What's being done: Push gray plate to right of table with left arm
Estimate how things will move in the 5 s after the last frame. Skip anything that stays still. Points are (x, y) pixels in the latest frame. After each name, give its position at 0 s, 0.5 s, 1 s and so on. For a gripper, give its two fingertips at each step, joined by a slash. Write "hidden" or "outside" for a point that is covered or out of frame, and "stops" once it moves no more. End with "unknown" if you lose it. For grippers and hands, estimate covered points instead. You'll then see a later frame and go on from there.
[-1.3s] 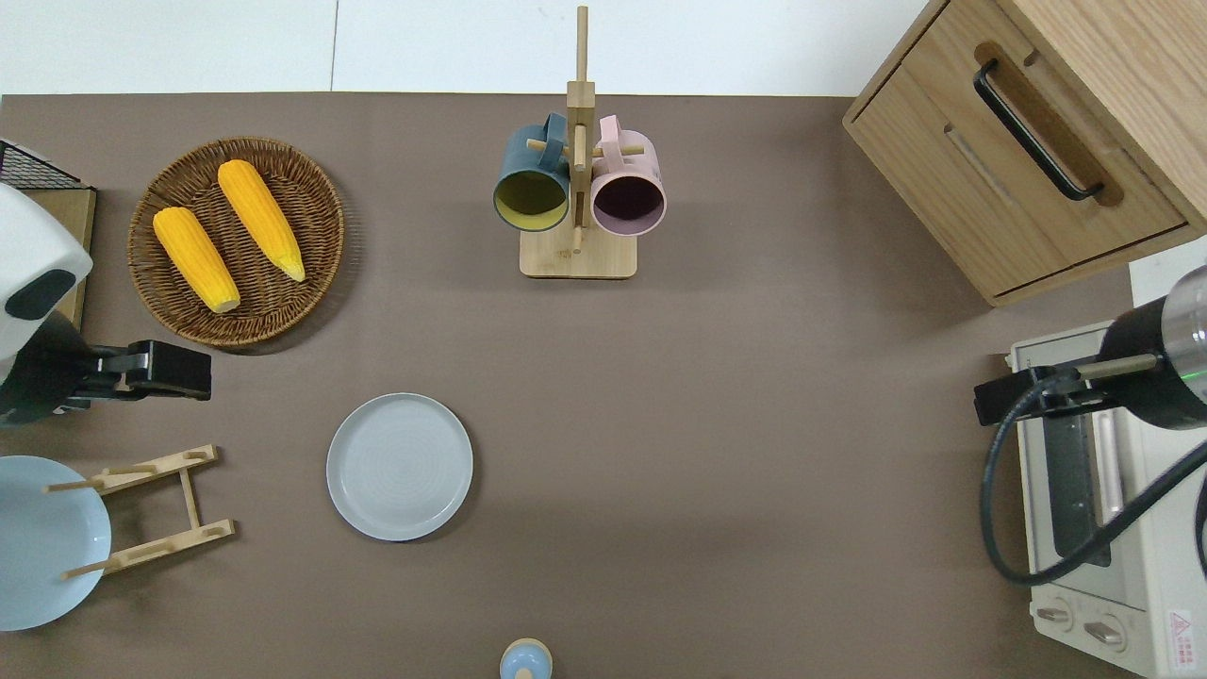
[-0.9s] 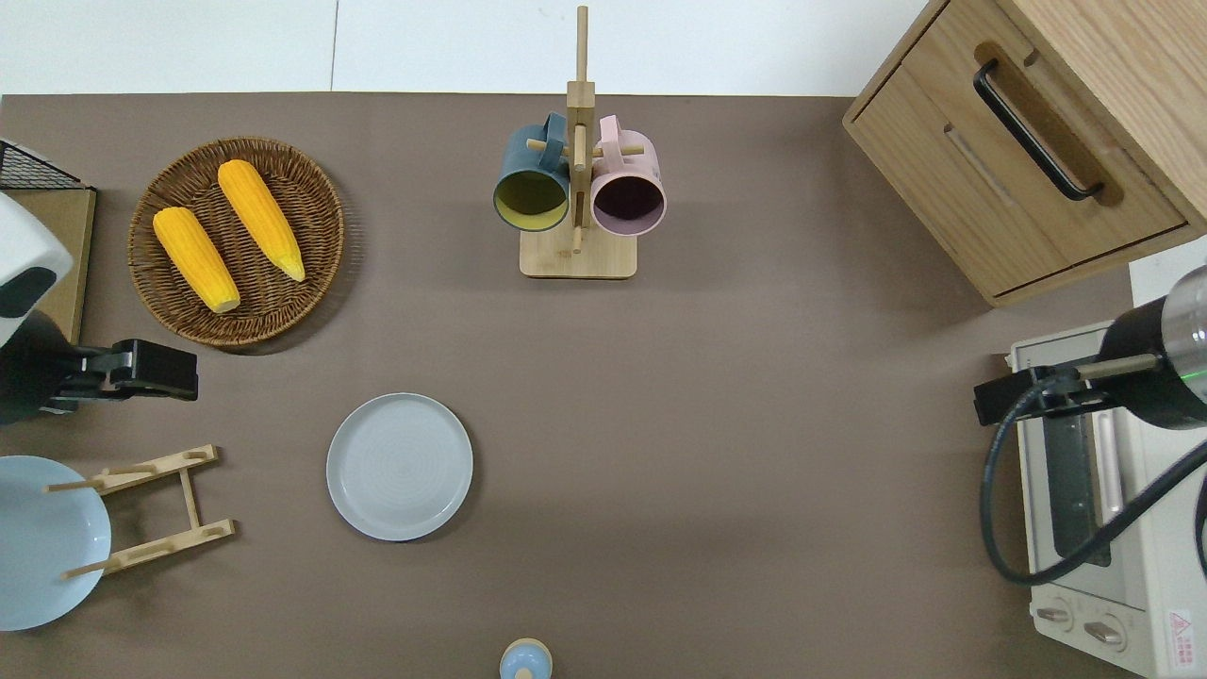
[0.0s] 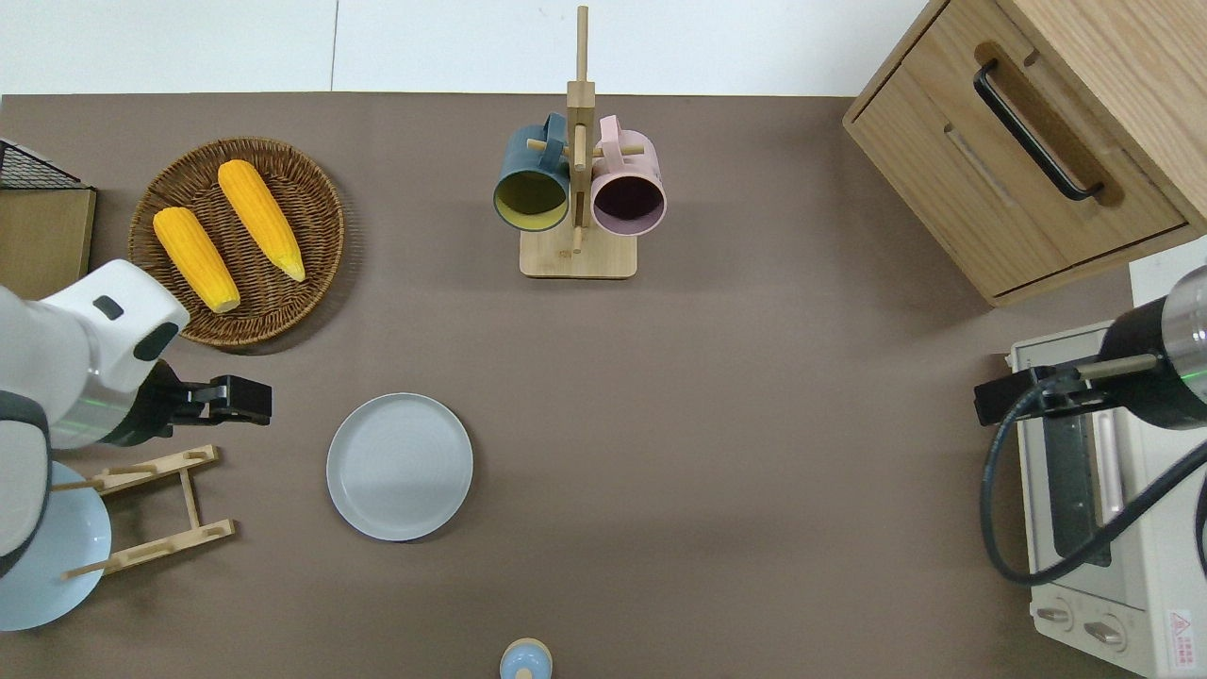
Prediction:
gray plate: (400, 466) (400, 466) (400, 466) (402, 466) (404, 466) (411, 464) (486, 442) (564, 435) (632, 440) (657, 455) (658, 455)
robot's left gripper: (263, 416)/(173, 428) (353, 463)/(281, 474) (372, 474)/(313, 485) (349, 480)/(340, 482) (345, 480)/(343, 481) (345, 480)/(343, 480) (426, 460)/(425, 461) (522, 464)/(521, 464) (584, 480)/(584, 480) (604, 491)/(602, 493) (620, 471)/(576, 502)

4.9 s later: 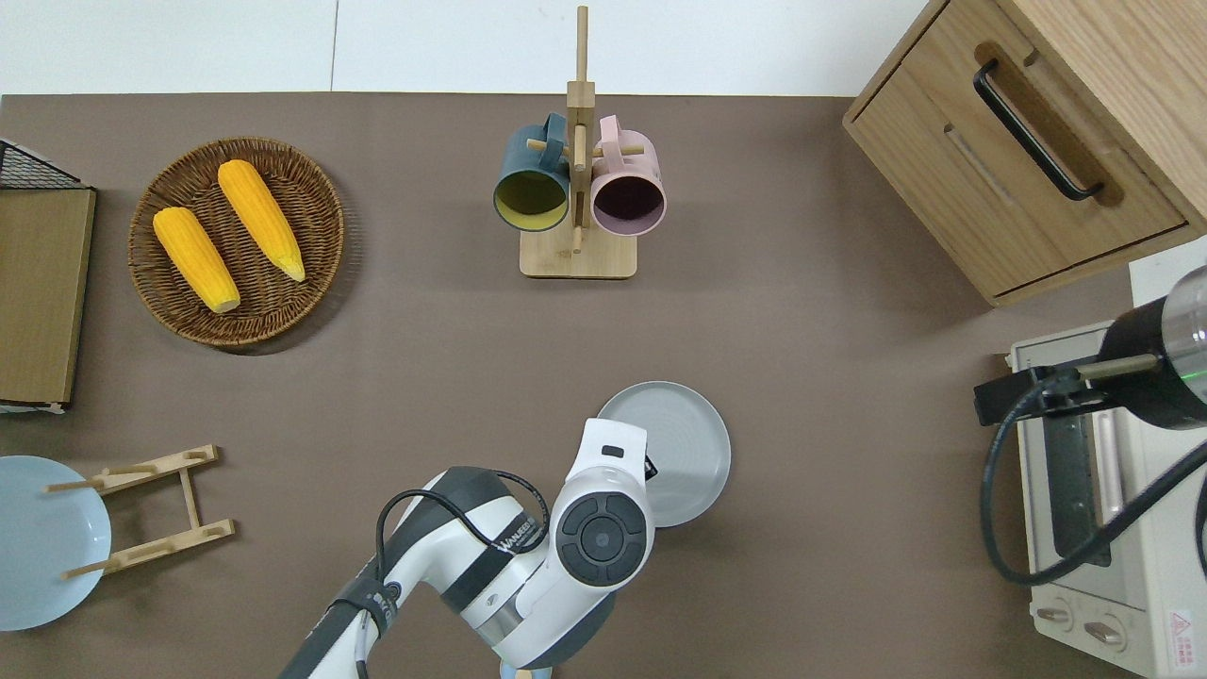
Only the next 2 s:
robot's left gripper: (617, 477)/(584, 500) (606, 460)/(544, 492) (482, 438)/(404, 453) (363, 407)/(273, 419) (289, 393)/(189, 400)

